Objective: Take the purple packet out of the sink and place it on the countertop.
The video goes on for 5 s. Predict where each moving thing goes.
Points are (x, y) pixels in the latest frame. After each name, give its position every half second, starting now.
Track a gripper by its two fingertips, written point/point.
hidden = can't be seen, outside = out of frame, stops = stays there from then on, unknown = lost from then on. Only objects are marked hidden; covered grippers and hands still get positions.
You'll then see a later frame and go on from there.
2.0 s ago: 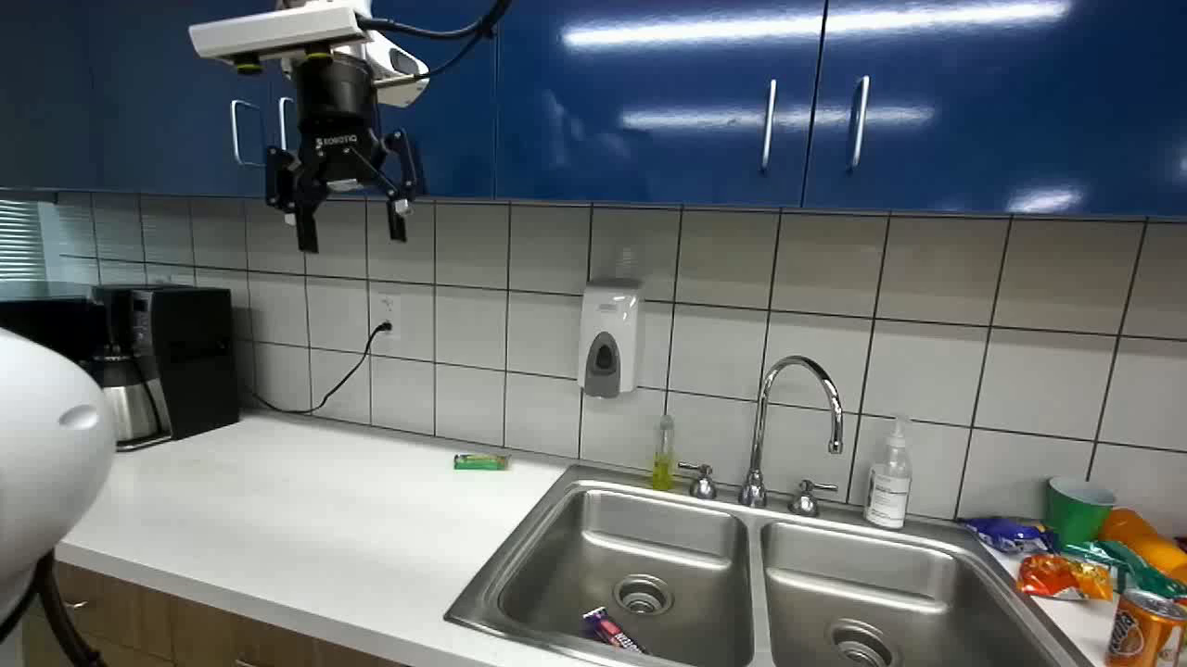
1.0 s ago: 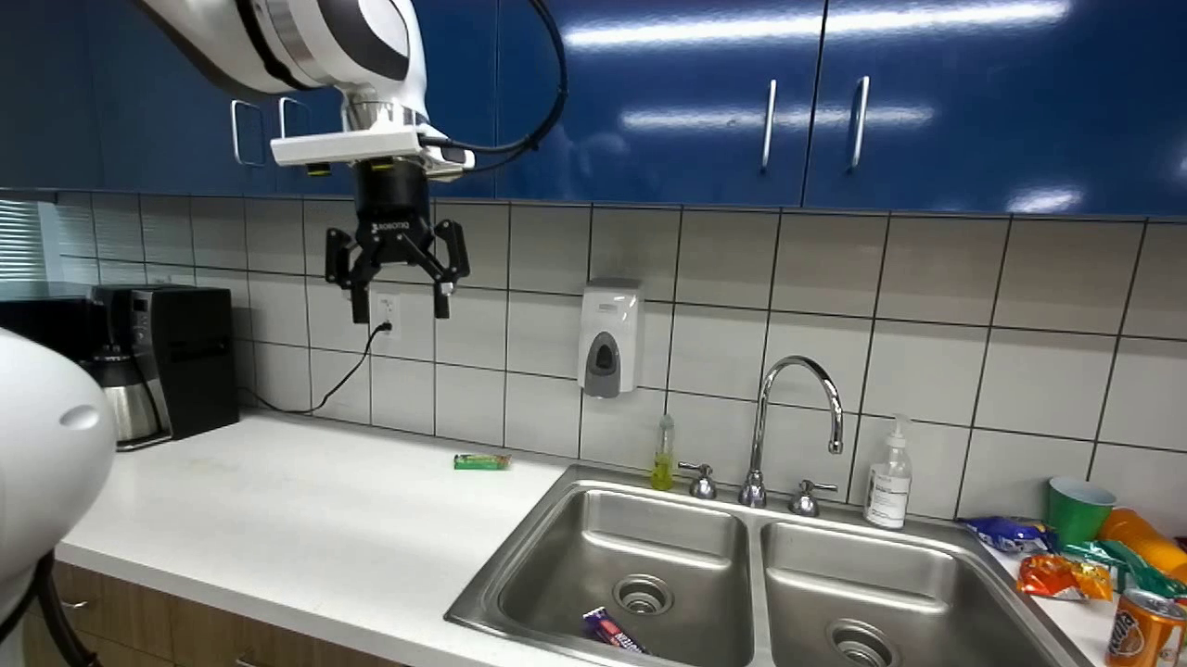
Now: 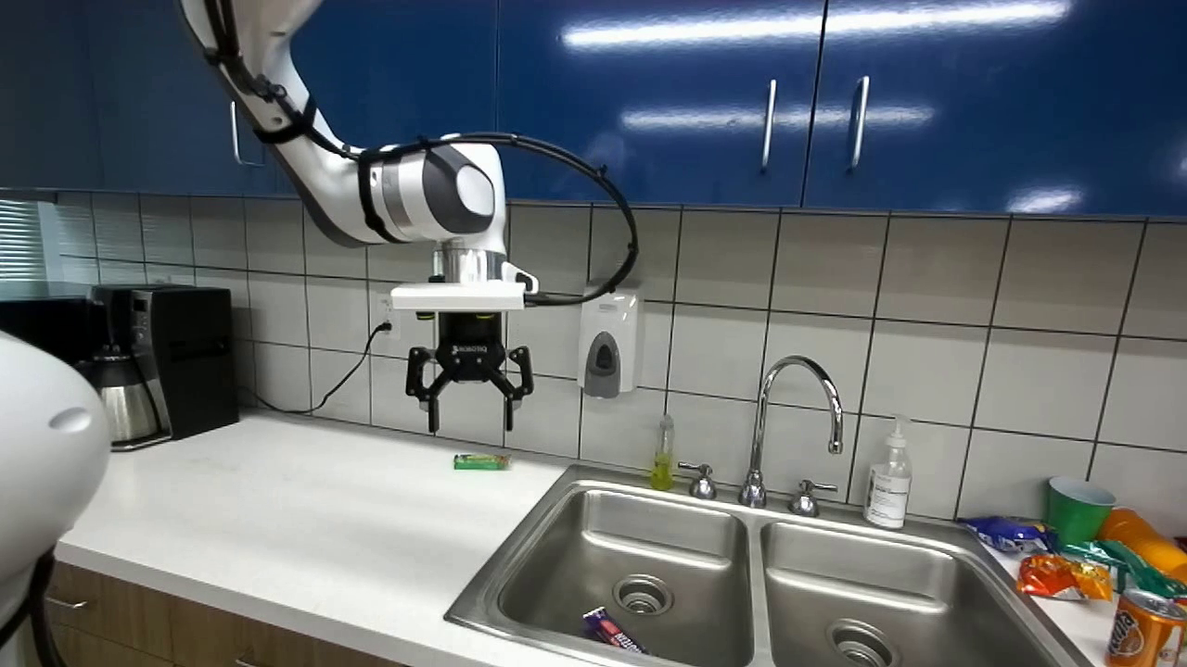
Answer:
gripper: (509, 430)/(439, 433) (537, 481)/(470, 485) (560, 515)/(496, 521) (566, 547)/(506, 555) (577, 571)/(519, 579) (593, 582)/(537, 592) (604, 606)/(549, 617) (612, 614)/(559, 626) (613, 613)/(559, 625) (613, 615)/(560, 626) (648, 614)/(595, 624)

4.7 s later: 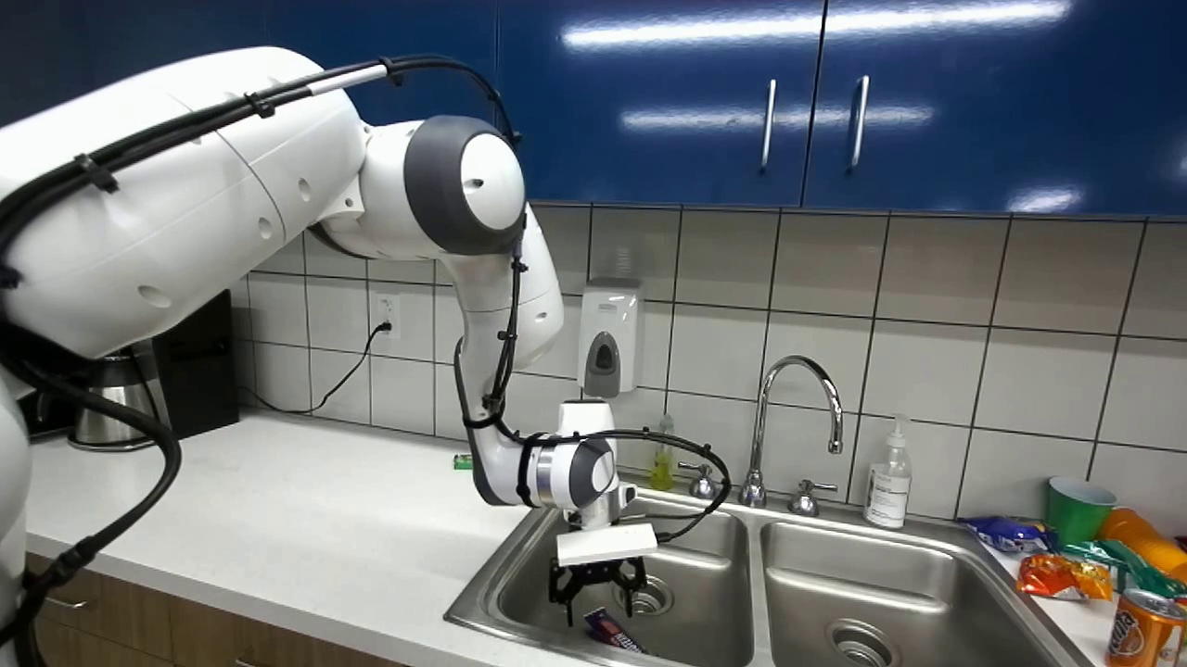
purple snack packet: (618, 636) (618, 636) (618, 636) (618, 636) (620, 637) (630, 639) (632, 638) (632, 613) (630, 597) (624, 584) (607, 576)
gripper: (626, 613)/(573, 625) (654, 626)/(601, 635) (649, 639)/(597, 648) (648, 640)/(598, 650) (653, 645)/(604, 653) (646, 647)/(623, 651) (645, 645)/(622, 648) (644, 616)/(622, 619) (641, 597)/(619, 600) (639, 586)/(616, 589) (633, 578)/(609, 580)

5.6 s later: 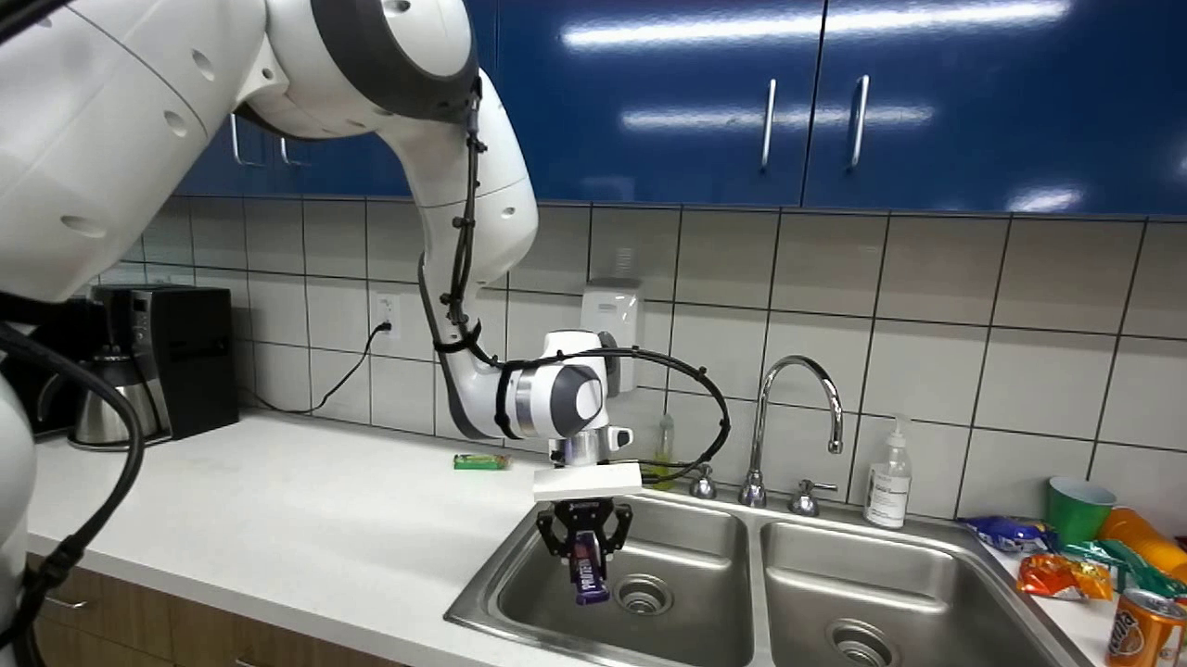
purple snack packet: (588, 567) (549, 565) (508, 564) (469, 566) (440, 570) (416, 574) (402, 581) stops
gripper: (603, 577)/(576, 580) (570, 569)/(543, 574) (522, 572)/(494, 580) (484, 572)/(457, 581) (456, 572)/(429, 583) (432, 575)/(404, 586) (417, 582)/(389, 593) (429, 575)/(371, 597) (435, 565)/(373, 589) (445, 541)/(385, 563) (451, 529)/(389, 550)

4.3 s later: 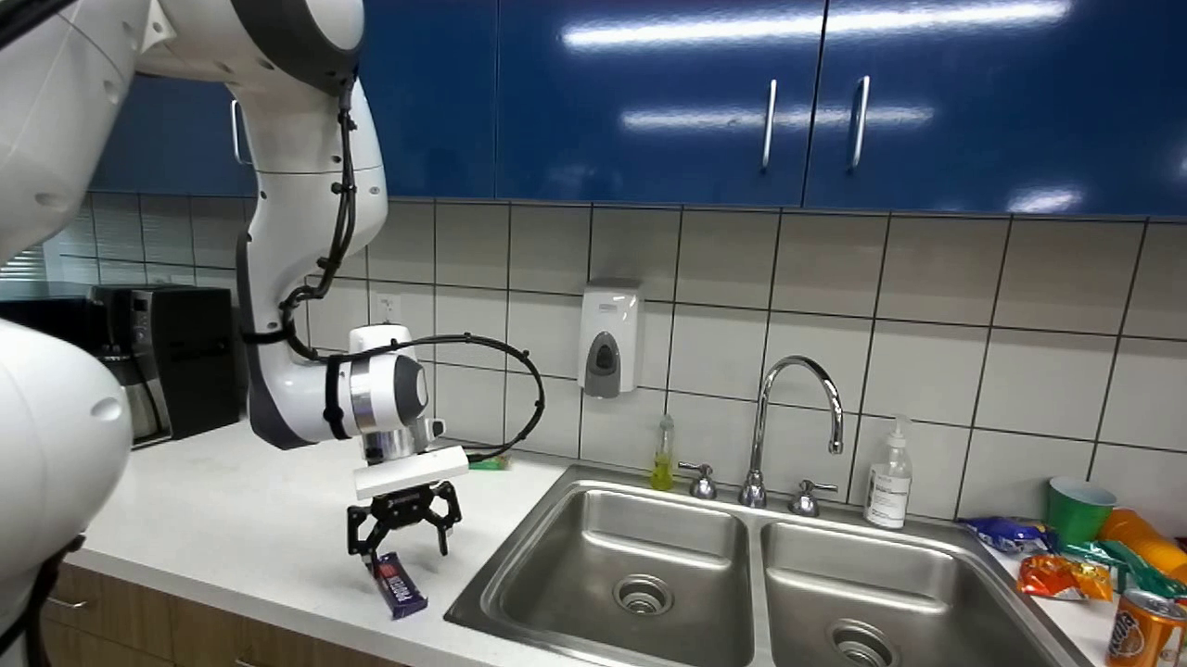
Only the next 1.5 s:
gripper: (441, 552)/(380, 575) (449, 533)/(388, 555) (455, 526)/(391, 546) (455, 525)/(391, 546)

